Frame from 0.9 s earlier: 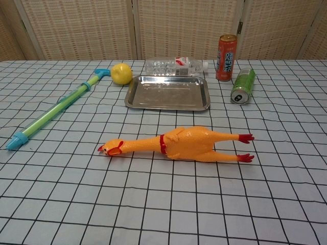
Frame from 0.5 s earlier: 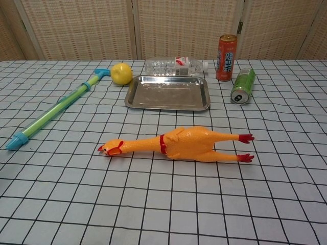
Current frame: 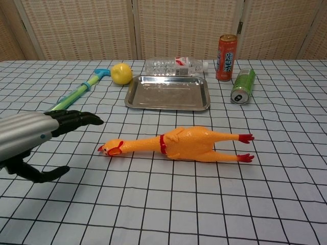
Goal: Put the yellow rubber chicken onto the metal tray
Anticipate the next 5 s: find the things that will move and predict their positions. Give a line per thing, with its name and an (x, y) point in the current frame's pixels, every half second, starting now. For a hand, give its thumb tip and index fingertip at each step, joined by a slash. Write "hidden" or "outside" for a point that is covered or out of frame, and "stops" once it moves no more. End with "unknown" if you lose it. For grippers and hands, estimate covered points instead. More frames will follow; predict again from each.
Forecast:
yellow rubber chicken: (181, 145) (181, 145) (182, 145) (185, 141) (190, 128) (196, 115) (200, 108) (206, 109) (202, 112) (199, 111) (198, 118)
left robot hand: (69, 168)/(103, 122) (123, 163)/(149, 126) (135, 159)/(152, 135) (141, 137)/(151, 128) (140, 126)/(148, 115) (139, 115)/(148, 103) (138, 111)/(148, 102) (136, 109)/(146, 102) (131, 106)/(141, 98) (129, 105)/(139, 96) (120, 105)/(132, 96)
right robot hand: outside outside outside outside (326, 138)/(323, 61) (264, 148)/(232, 74) (205, 128)/(185, 84) (206, 127)/(184, 85) (220, 143)/(182, 72) (212, 137)/(187, 82) (214, 144)/(190, 94)

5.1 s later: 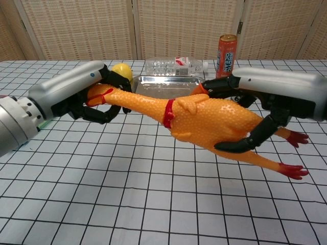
yellow rubber chicken: (198, 120) (177, 123) (182, 93) (182, 80) (180, 81) (179, 86) (173, 90) (171, 94) (175, 95) stops
left robot hand: (119, 106)/(130, 96) (109, 105)/(121, 96) (124, 86)/(133, 75) (134, 78)/(139, 68) (135, 78)/(140, 57) (136, 85)/(142, 60) (130, 97)/(140, 76) (130, 100)/(141, 79) (99, 82)/(116, 46) (40, 73)/(62, 19) outside
right robot hand: (215, 146)/(190, 96) (256, 128)/(214, 42) (318, 116)/(294, 39) (326, 115)/(313, 43) (326, 115)/(319, 44) outside outside outside (326, 142)/(313, 70) (326, 163)/(298, 92) outside

